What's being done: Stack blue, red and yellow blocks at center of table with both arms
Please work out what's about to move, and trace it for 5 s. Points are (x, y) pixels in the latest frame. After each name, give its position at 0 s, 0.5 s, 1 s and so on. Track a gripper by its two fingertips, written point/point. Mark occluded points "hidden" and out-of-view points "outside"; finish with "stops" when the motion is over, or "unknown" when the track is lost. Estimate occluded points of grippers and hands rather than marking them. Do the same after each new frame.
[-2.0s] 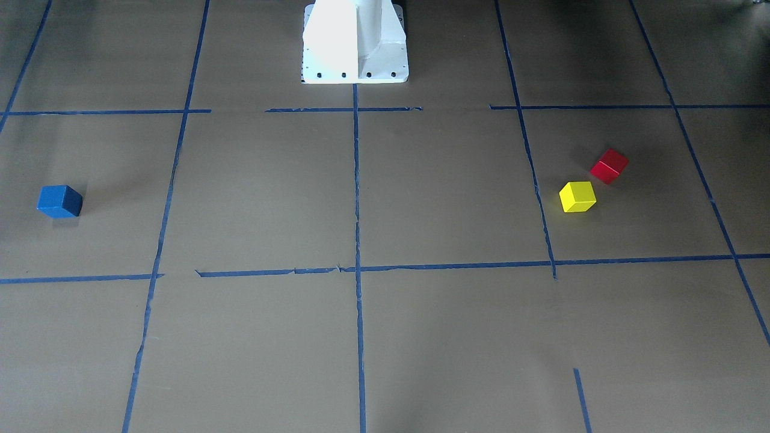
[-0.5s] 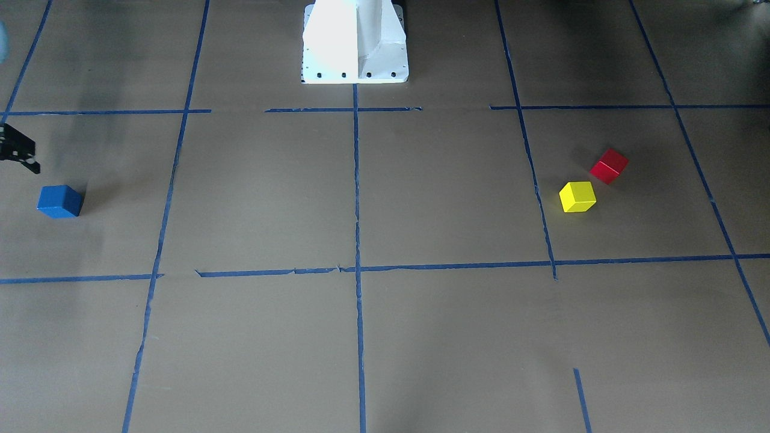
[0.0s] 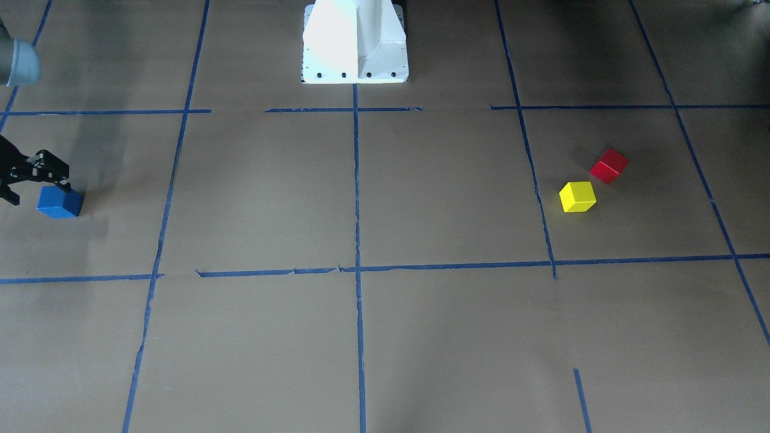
blue block: (59, 201) (62, 202) (65, 204) (116, 207) (195, 208) (271, 202) (347, 197) (355, 196) stops
robot's left gripper: outside outside outside outside outside outside outside/(769, 132) outside/(769, 132) outside/(761, 133) outside/(749, 135) outside/(743, 139)
robot's right gripper: (67, 189)/(20, 200) (79, 189)/(34, 200) (83, 194)/(51, 202) (100, 197)/(74, 205) (237, 200)/(212, 204) (349, 188)/(325, 190) (366, 188)/(342, 189) (378, 185)/(339, 186) (355, 199)/(310, 201) (224, 228)/(172, 237) (18, 215)/outside

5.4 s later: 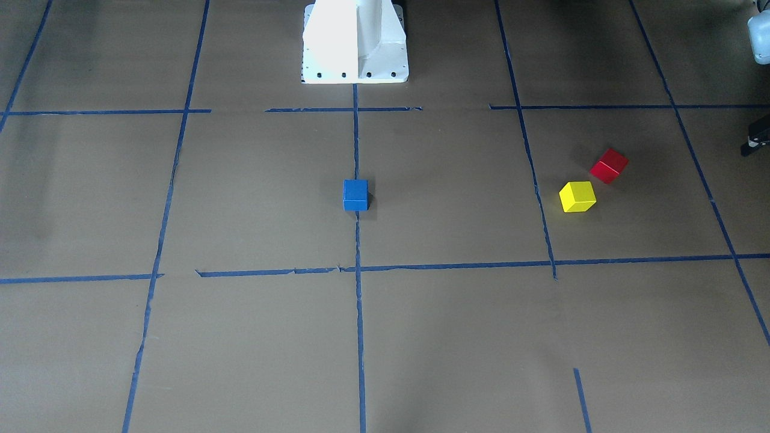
red block: (609, 166) (609, 166) (609, 166) (609, 166) (608, 166) (607, 166) (605, 166) (601, 158) (563, 149) (496, 145) (425, 164)
robot's left gripper: outside/(745, 152) (747, 174)/(700, 158) (674, 166)/(634, 147) (633, 165)/(596, 148) (628, 167)/(592, 150) (628, 171)/(592, 154) (616, 173)/(589, 160) (609, 170)/(588, 160) (592, 150)/(568, 144) (496, 147)/(471, 144) (413, 166)/(388, 166)

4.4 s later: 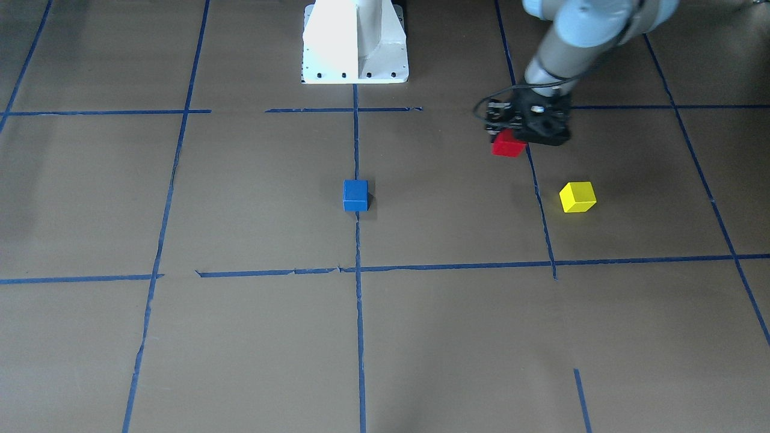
red block: (509, 142) (438, 160) (367, 179) (361, 178) stops
robot's left gripper: (517, 145)/(492, 142) (424, 162)/(398, 162) (378, 182)/(353, 182) (369, 181)/(344, 180) (367, 180)/(342, 179) (368, 181)/(343, 180) (365, 181)/(340, 179) (366, 182)/(341, 181) (369, 185)/(341, 185) (376, 191)/(335, 189) (418, 200)/(373, 193)

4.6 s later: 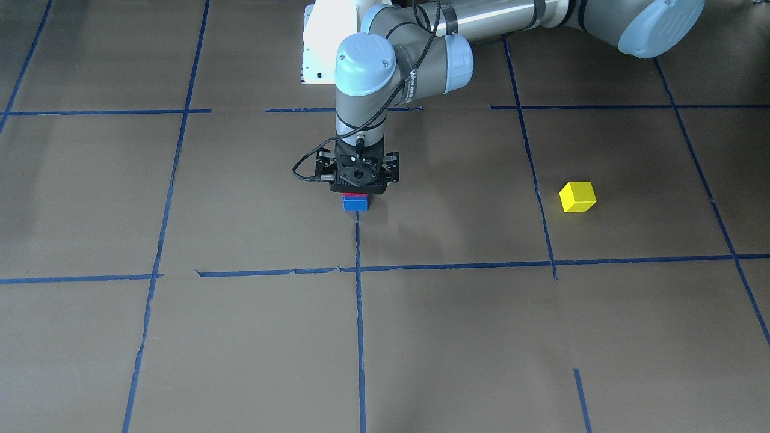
yellow block: (577, 196) (577, 196) (577, 196) (577, 196) (577, 196) (574, 196) (570, 197) (566, 197) (492, 194) (414, 188) (364, 175)
robot's left gripper: (378, 192)/(334, 190) (435, 200)/(390, 193) (560, 192)/(516, 187) (608, 184)/(566, 182) (611, 190)/(570, 190) (606, 201)/(567, 202) (593, 202)/(559, 202) (575, 203)/(552, 202) (516, 209)/(490, 207) (421, 195)/(394, 192) (372, 184)/(345, 183)

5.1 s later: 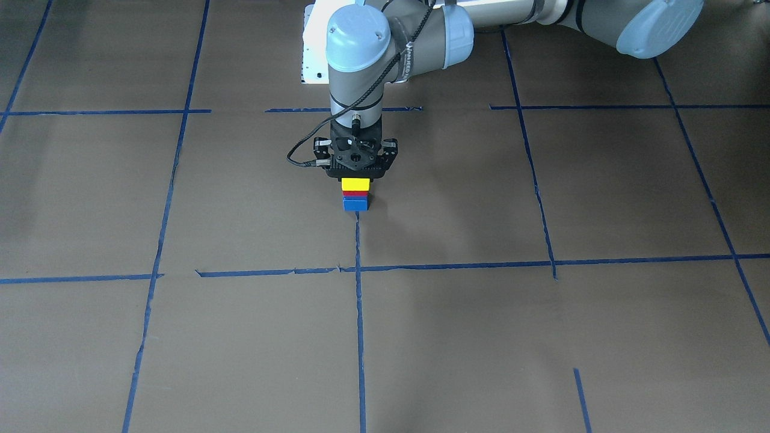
robot's left gripper: (369, 182)/(342, 181) (366, 177)/(340, 178) (367, 176)/(340, 177) (366, 175)/(339, 175) (365, 175)/(338, 175) (368, 174)/(336, 175) (375, 173)/(330, 173) (397, 166)/(348, 165) (535, 175)/(484, 166) (724, 178)/(670, 166) outside

